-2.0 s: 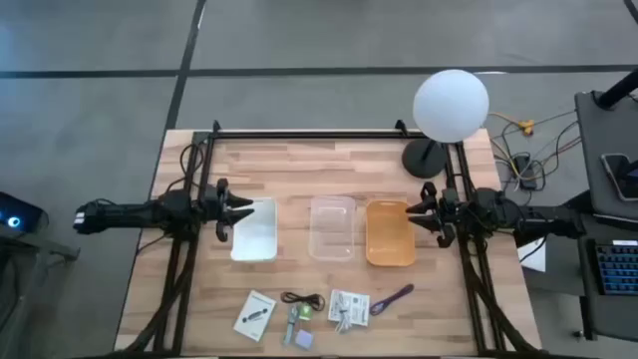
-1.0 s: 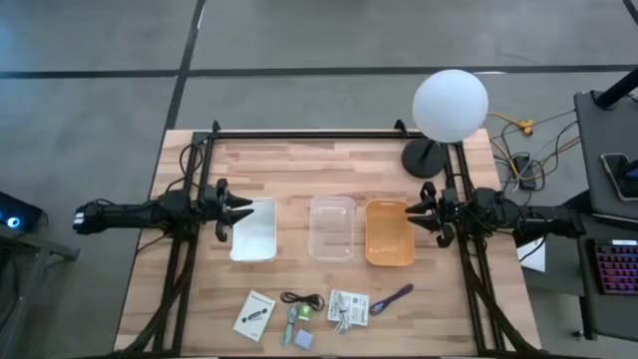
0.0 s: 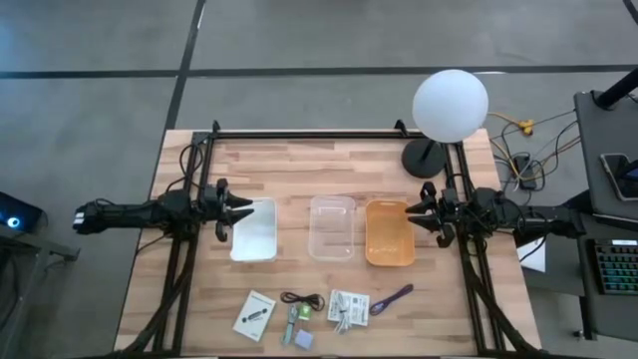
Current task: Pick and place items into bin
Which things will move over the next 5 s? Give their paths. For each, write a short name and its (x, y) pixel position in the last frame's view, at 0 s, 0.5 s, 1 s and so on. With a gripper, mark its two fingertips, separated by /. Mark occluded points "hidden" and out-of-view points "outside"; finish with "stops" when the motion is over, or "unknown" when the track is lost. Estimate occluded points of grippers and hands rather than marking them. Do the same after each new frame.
robot's left gripper: (255, 204)/(255, 211) (255, 204)/(255, 211) (247, 188)/(245, 190) (234, 185)/(229, 189) (252, 218)/(248, 223) (255, 222)/(252, 227) (257, 216)/(253, 221) (257, 214)/(254, 219) (257, 214)/(254, 218) (257, 211)/(254, 215) (252, 196)/(248, 200)
robot's right gripper: (406, 218)/(404, 212) (409, 212)/(407, 206) (436, 176)/(430, 174) (377, 206)/(378, 204) (409, 288)/(410, 280) (406, 318)/(403, 299) (401, 305)/(397, 292) (395, 304)/(392, 295) (394, 300)/(393, 297) (388, 301)/(388, 301) (329, 225)/(329, 225)

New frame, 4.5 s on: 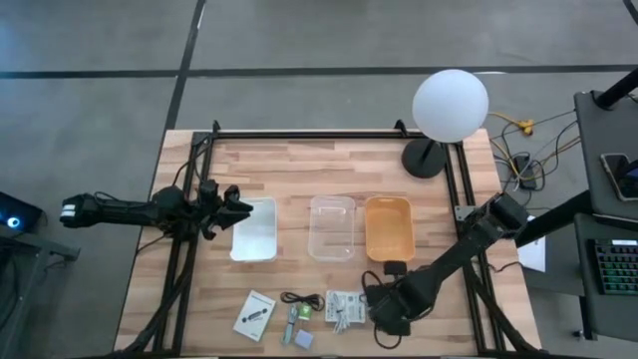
purple coiled cable: hidden hidden hidden (250, 184) (250, 190) (253, 201) (241, 209) (251, 231) (257, 238) (262, 237) (262, 237)
robot's left gripper: (257, 211)/(254, 215) (252, 196)/(248, 200) (262, 199)/(257, 206) (263, 200)/(259, 209) (261, 203)/(260, 204) (261, 215)/(261, 214) (249, 226)/(249, 226) (257, 236)/(257, 236) (255, 240)/(261, 238) (256, 240)/(261, 243) (255, 265)/(253, 274)
robot's right gripper: (388, 301)/(388, 301) (329, 225)/(329, 225) (276, 186)/(276, 186) (248, 191)/(248, 191) (250, 195)/(251, 194) (279, 194)/(288, 189) (290, 187)/(300, 182) (297, 182)/(306, 175) (298, 183)/(306, 176) (324, 213)/(326, 202) (335, 246)/(335, 235)

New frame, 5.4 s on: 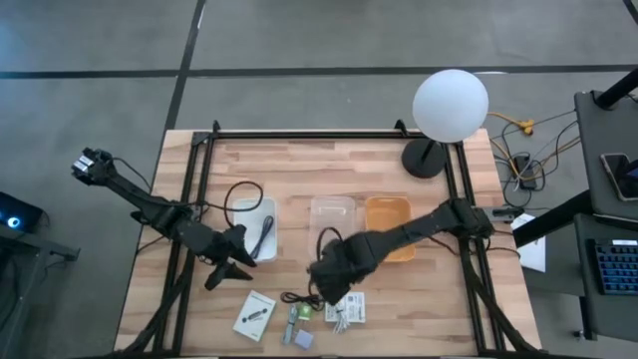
white coiled cable: (340, 314) (340, 314) (340, 314) hidden hidden hidden hidden hidden (270, 233) (269, 229) (268, 226)
robot's left gripper: (256, 268)/(252, 278) (259, 270)/(255, 279) (260, 270)/(256, 278) (260, 270)/(256, 278) (259, 270)/(255, 279) (259, 270)/(255, 279) (259, 270)/(255, 279) (261, 252)/(257, 262) (268, 229)/(266, 244) (264, 218)/(265, 232) (271, 211)/(274, 225)
robot's right gripper: (343, 285)/(352, 277) (336, 306)/(346, 301) (340, 314)/(348, 309) (338, 317)/(344, 314) (339, 317)/(349, 312) (338, 321)/(347, 317) (334, 315)/(334, 315) (309, 286)/(310, 285) (278, 252)/(278, 251) (275, 239)/(276, 238) (272, 239)/(273, 238)

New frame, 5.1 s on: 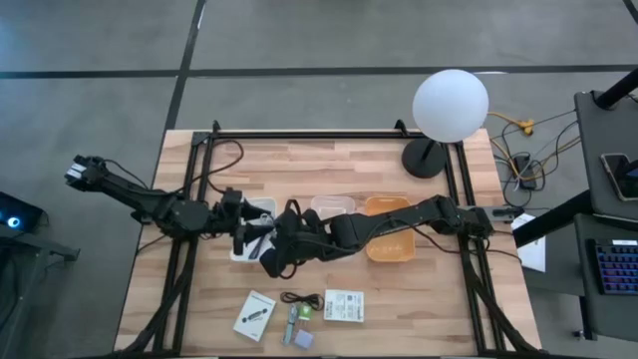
white coiled cable: (268, 225) (267, 224) (249, 218) (248, 221) (251, 217) (250, 214) (251, 214) (251, 215) stops
robot's left gripper: (271, 213)/(273, 226) (273, 219)/(273, 220) (252, 213)/(252, 213) (247, 220)/(249, 220) (247, 219)/(255, 222) (240, 213)/(248, 220) (235, 202)/(239, 209) (234, 200)/(234, 208) (244, 194)/(243, 202) (244, 200)/(242, 206) (243, 209)/(243, 209)
robot's right gripper: (272, 239)/(273, 238) (271, 241)/(274, 238) (293, 256)/(305, 248) (295, 251)/(308, 245) (299, 265)/(312, 258) (314, 284)/(323, 274) (309, 278)/(318, 270) stops

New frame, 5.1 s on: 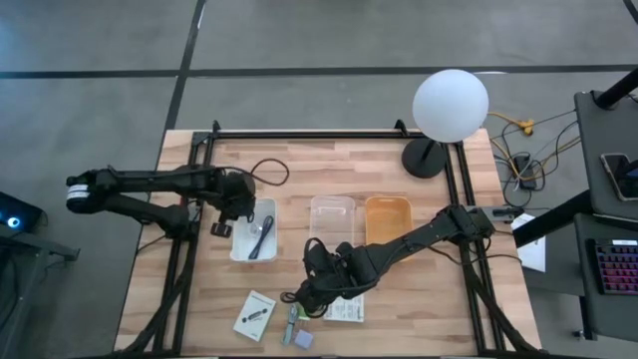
white coiled cable: (253, 219) (253, 220) (253, 227) (251, 232) stops
black coiled cable: (303, 300) (303, 300) (303, 300) (303, 300) (303, 300) (303, 300) (303, 300) (302, 299) (298, 292) (273, 252) (257, 235)
robot's left gripper: (243, 213)/(243, 213) (250, 212)/(250, 212) (254, 224)/(254, 224) (268, 222)/(268, 222) (259, 244)/(258, 253) (283, 272)/(281, 283) (291, 290)/(288, 301) (295, 291)/(294, 301) (289, 293)/(289, 293) (262, 263)/(262, 263) (253, 236)/(253, 236)
robot's right gripper: (310, 280)/(319, 271) (312, 280)/(321, 272) (315, 284)/(324, 276) (315, 285)/(323, 277) (316, 307)/(320, 293) (331, 319)/(338, 304) (344, 338)/(352, 324) (344, 337)/(353, 323) (345, 336)/(353, 322) (337, 323)/(348, 311) (335, 319)/(346, 308)

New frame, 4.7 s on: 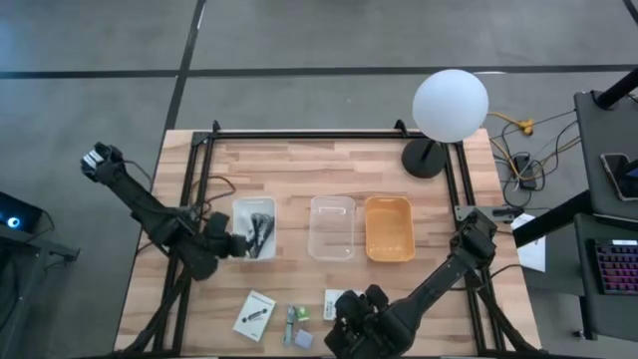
small green charger: (302, 313) (302, 313) (302, 313) hidden hidden hidden hidden hidden hidden (336, 237) (336, 237)
robot's left gripper: (253, 245)/(253, 245) (251, 236)/(254, 235) (258, 262)/(259, 271) (265, 280)/(265, 291) (265, 282)/(265, 293) (265, 282)/(265, 293) (265, 282)/(265, 293) (265, 282)/(265, 293) (266, 282)/(265, 293) (266, 282)/(265, 293) (241, 300)/(240, 310)
robot's right gripper: (336, 320)/(346, 308) (333, 322)/(343, 311) (330, 338)/(332, 320) (311, 329)/(309, 310) (303, 322)/(301, 301) (305, 325)/(303, 305) (305, 321)/(304, 306) (300, 300)/(303, 288) (335, 247)/(342, 236) (325, 245)/(330, 229) (300, 277)/(305, 254)

